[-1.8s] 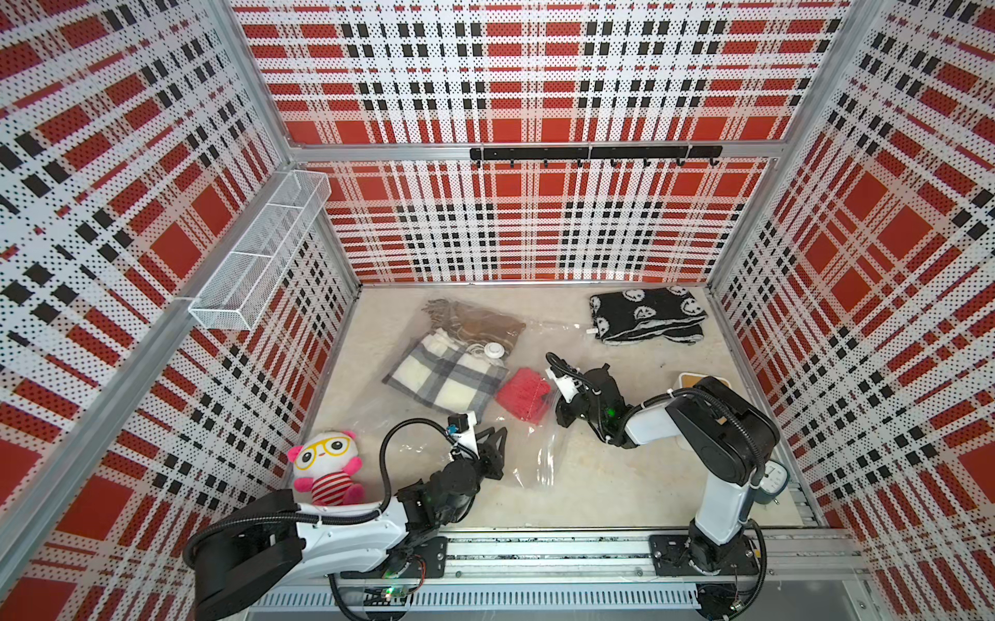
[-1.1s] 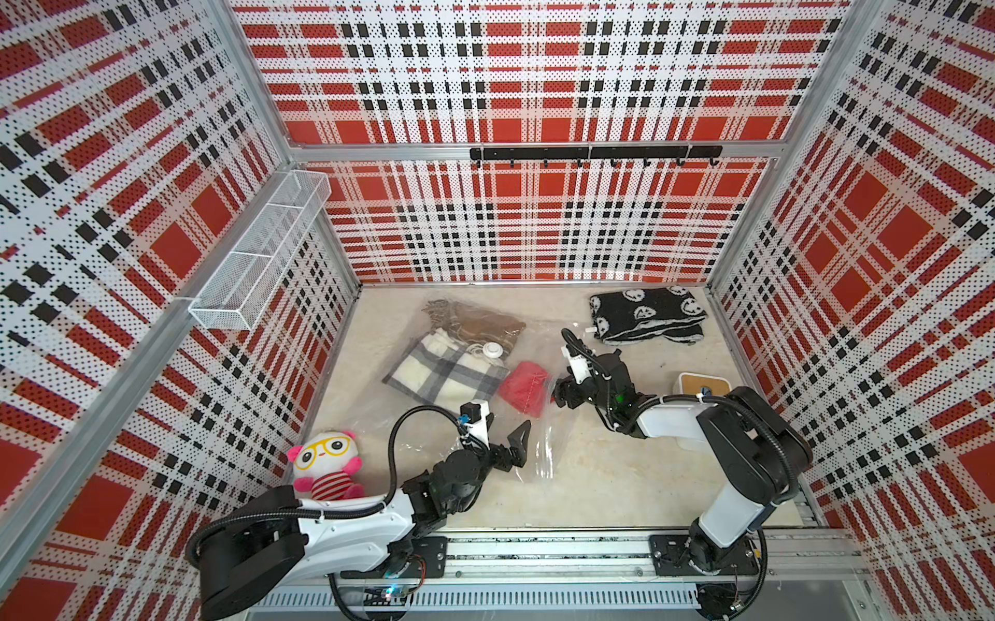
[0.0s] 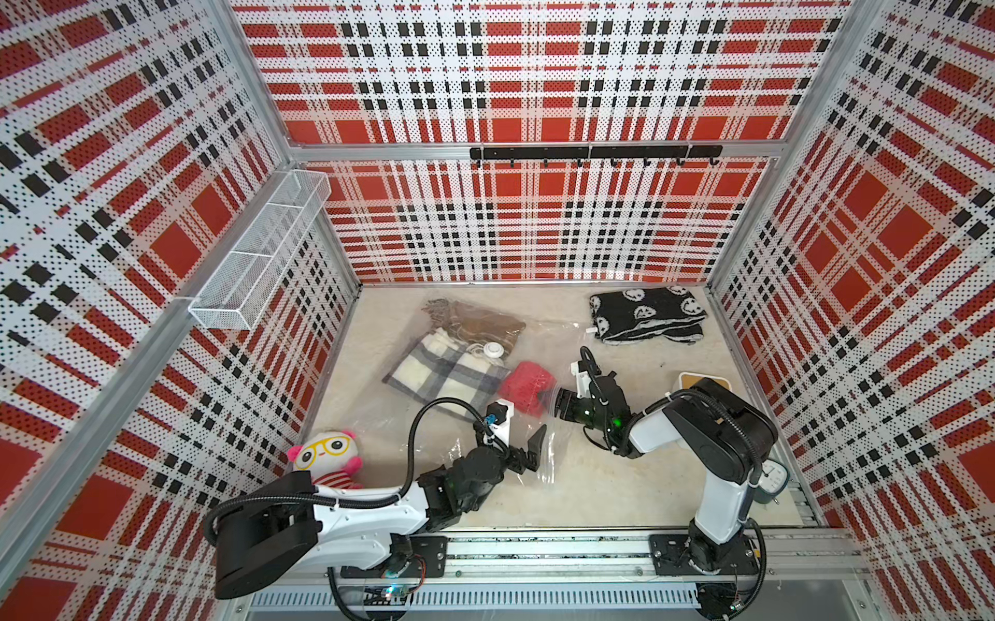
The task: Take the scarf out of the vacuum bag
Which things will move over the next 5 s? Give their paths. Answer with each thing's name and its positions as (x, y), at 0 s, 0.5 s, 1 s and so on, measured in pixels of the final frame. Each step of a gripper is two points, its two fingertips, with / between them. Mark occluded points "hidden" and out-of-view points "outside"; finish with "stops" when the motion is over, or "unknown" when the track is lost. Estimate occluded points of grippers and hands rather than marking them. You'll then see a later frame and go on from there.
red folded scarf: (527, 387) (521, 385) (522, 385) (533, 384) (544, 384) (551, 382) (558, 381) (578, 378) (604, 373) (621, 372) (625, 378)
robot's right gripper: (537, 397)/(554, 401) (526, 389)/(542, 393) (537, 391)/(539, 391) (562, 389)/(563, 389) (557, 384)/(573, 384) (553, 380)/(571, 383) (558, 379)/(560, 379) (587, 378)/(589, 378) (613, 371)/(615, 371) (638, 369)/(642, 371) (637, 378)/(659, 386)

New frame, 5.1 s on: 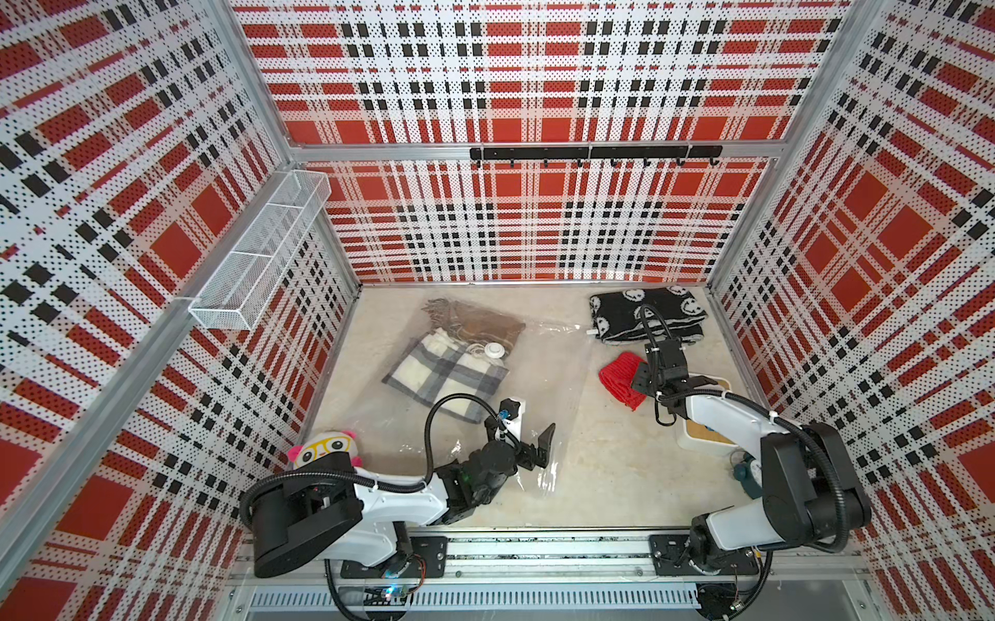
red folded scarf: (625, 379) (625, 379) (629, 377) (633, 376) (630, 374) (628, 372) (623, 366) (613, 338) (597, 320) (576, 321) (570, 320)
robot's left gripper: (516, 411)/(553, 426) (534, 406)/(571, 423) (540, 411)/(577, 430) (538, 414)/(574, 433) (531, 415)/(567, 432) (525, 412)/(561, 427) (520, 408)/(557, 421) (521, 403)/(557, 415) (517, 383)/(552, 394) stops
robot's right gripper: (638, 374)/(661, 383) (622, 364)/(662, 373) (601, 361)/(637, 361) (598, 381)/(630, 380) (610, 382)/(629, 382) (617, 374)/(621, 375) (616, 358)/(620, 359) (614, 326)/(617, 326) (593, 299)/(596, 299) (572, 306)/(575, 306) (561, 311)/(564, 312)

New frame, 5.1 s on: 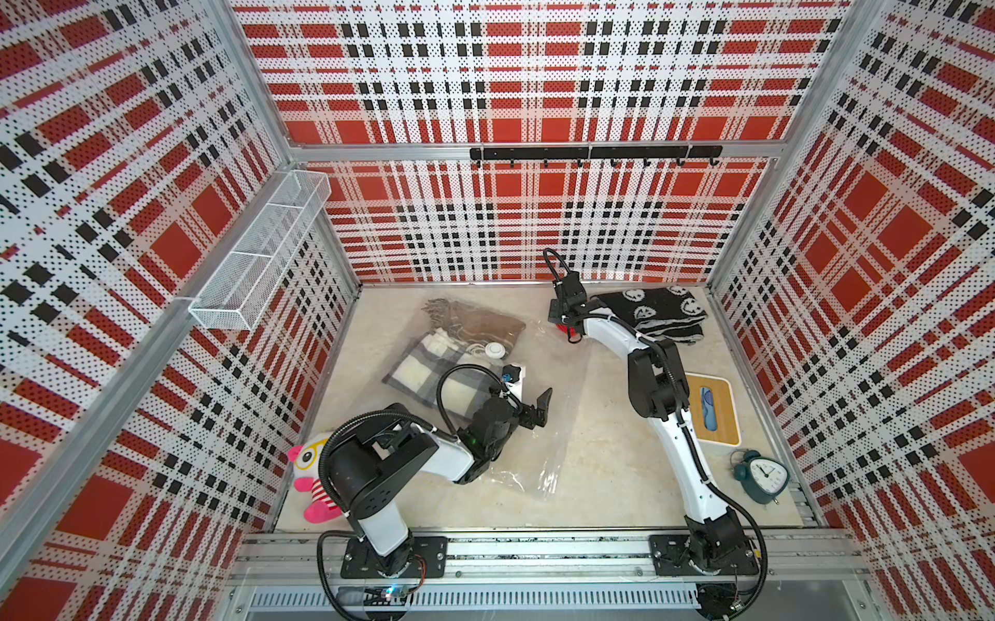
robot's left gripper: (517, 379)/(550, 391) (514, 382)/(551, 393) (534, 394)/(570, 414) (554, 399)/(589, 420) (546, 408)/(555, 413) (524, 415)/(525, 416) (514, 410)/(516, 411) (520, 407)/(521, 408) (525, 406)/(527, 407) (538, 404)/(540, 405) (541, 398)/(543, 398)
robot's right gripper: (558, 310)/(565, 311) (549, 307)/(571, 311) (569, 292)/(593, 296) (576, 284)/(597, 286) (571, 294)/(587, 295) (570, 296)/(586, 297) (566, 316)/(581, 318) (568, 305)/(598, 309) (599, 308)/(629, 314) (570, 360)/(592, 362) (548, 397)/(564, 393)

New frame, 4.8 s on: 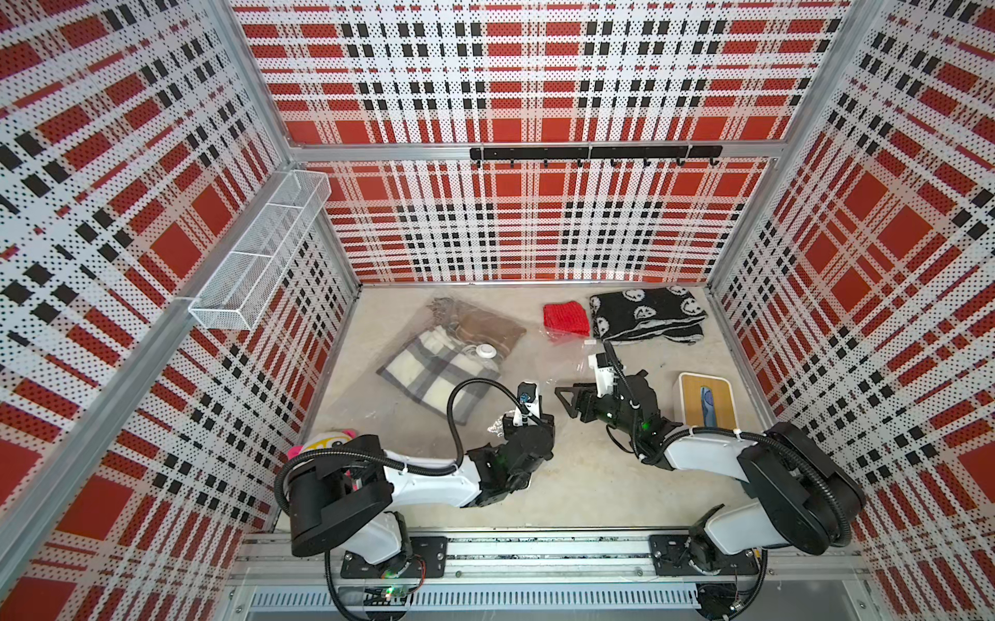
grey and cream plaid scarf: (438, 374) (438, 374) (438, 374) (438, 375) (438, 376) (438, 375) (436, 375) (436, 376) (441, 381) (458, 389) (468, 393)
robot's left gripper: (539, 399)/(541, 399) (537, 386)/(538, 386) (536, 380)/(537, 380) (527, 378)/(529, 378) (532, 377)/(533, 377) (531, 375)/(532, 375) (524, 371)/(525, 371) (524, 371)/(526, 371) (517, 375)/(519, 375) (509, 383)/(511, 383) (503, 396)/(504, 396)
robot's right gripper: (555, 391)/(572, 387) (536, 403)/(547, 401) (514, 377)/(529, 375) (502, 349)/(524, 351) (501, 342)/(522, 348) (497, 334)/(510, 339) (495, 349)/(516, 355) (470, 365)/(490, 368) (486, 376)/(488, 376) (512, 380)/(514, 380) (510, 385)/(534, 382)

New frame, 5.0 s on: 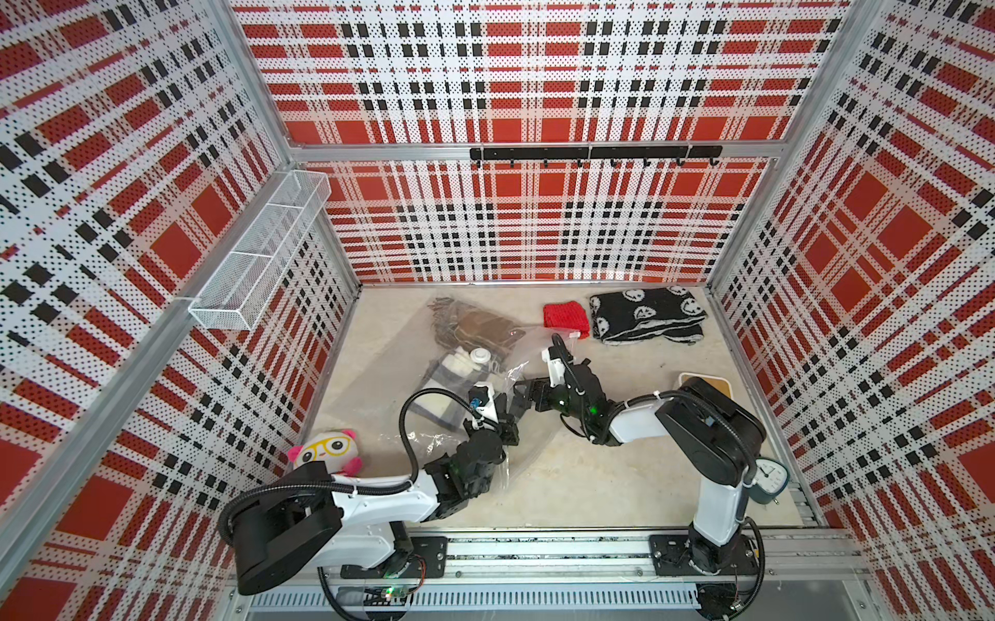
grey and cream plaid scarf: (468, 393) (469, 394) (470, 394) (468, 394) (465, 394) (489, 402) (498, 408) (514, 408) (532, 406) (533, 399) (526, 395)
brown scarf: (477, 328) (477, 328) (477, 328) (477, 328) (477, 328) (477, 328) (477, 328) (477, 329) (477, 329) (470, 328) (454, 330)
robot's left gripper: (504, 396)/(505, 396) (500, 399)/(502, 399) (504, 402)/(505, 402) (504, 402)/(505, 402) (506, 402)/(507, 402) (504, 403)/(505, 403) (503, 403)/(504, 403) (495, 408)/(497, 408) (490, 410)/(492, 410) (477, 413)/(478, 413) (461, 414)/(463, 414)
robot's right gripper: (511, 386)/(531, 383) (535, 393)/(563, 382) (517, 407)/(546, 394) (499, 414)/(523, 406) (503, 409)/(505, 409) (536, 410)/(538, 410) (524, 420)/(539, 416) (537, 416)/(540, 416) (563, 412)/(565, 412) (571, 407)/(574, 407) (554, 398)/(557, 397)

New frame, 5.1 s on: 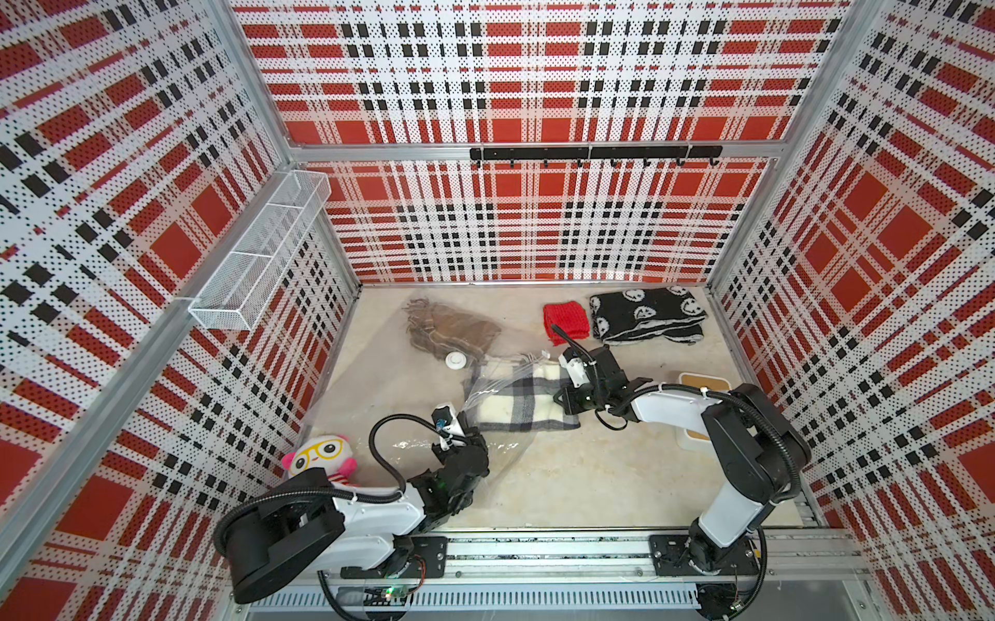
grey and cream plaid scarf: (524, 394) (557, 397) (557, 394) (536, 387) (557, 387) (573, 385) (579, 385) (580, 385) (580, 385) (580, 385) (591, 385)
brown scarf: (451, 331) (471, 329) (473, 328) (448, 328) stops
robot's left gripper: (462, 414)/(463, 414) (471, 411)/(472, 411) (473, 408)/(474, 408) (470, 402)/(471, 402) (476, 400)/(477, 400) (476, 401)/(477, 400) (478, 400)/(479, 400) (485, 399)/(486, 399) stops
robot's right gripper: (557, 398)/(560, 397) (592, 397)/(596, 397) (589, 397)/(592, 396) (565, 389)/(569, 388) (588, 391)/(592, 391) (609, 387)/(619, 387) (612, 369)/(653, 371) (557, 382)/(595, 375) (520, 379)/(554, 368) (521, 390)/(550, 380) (536, 389)/(555, 382)

